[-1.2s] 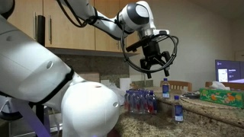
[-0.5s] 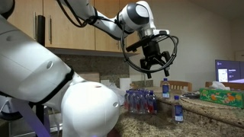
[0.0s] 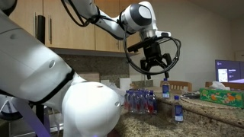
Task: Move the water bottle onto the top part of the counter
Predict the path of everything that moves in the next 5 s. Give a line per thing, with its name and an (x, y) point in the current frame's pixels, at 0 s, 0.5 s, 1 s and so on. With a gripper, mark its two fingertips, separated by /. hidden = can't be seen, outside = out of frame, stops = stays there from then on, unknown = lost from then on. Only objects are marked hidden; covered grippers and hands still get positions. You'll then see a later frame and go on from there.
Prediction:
gripper: (167, 78)/(150, 79) (161, 80)/(146, 79) (161, 82)/(147, 81) (158, 79)/(146, 78) (171, 87)/(160, 87) (177, 94)/(167, 92) (176, 95)/(166, 93) (181, 94)/(171, 92) (181, 100)/(171, 96) (183, 101)/(173, 97) (181, 100)/(171, 96)

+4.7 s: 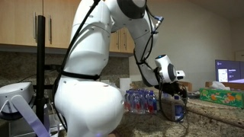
water bottle with blue cap and label: (178, 110) (177, 109) (177, 108) (173, 106) (170, 103) (171, 96) (174, 91) (177, 89) stops
gripper: (184, 101)/(173, 96) (177, 99)/(170, 97) (177, 98)/(173, 97) (175, 98)/(171, 97) (169, 95)/(166, 94) (172, 86)/(169, 86) (174, 79)/(171, 79) (178, 80)/(175, 79) (179, 81)/(176, 81) (180, 82)/(173, 81) (181, 78)/(174, 77)

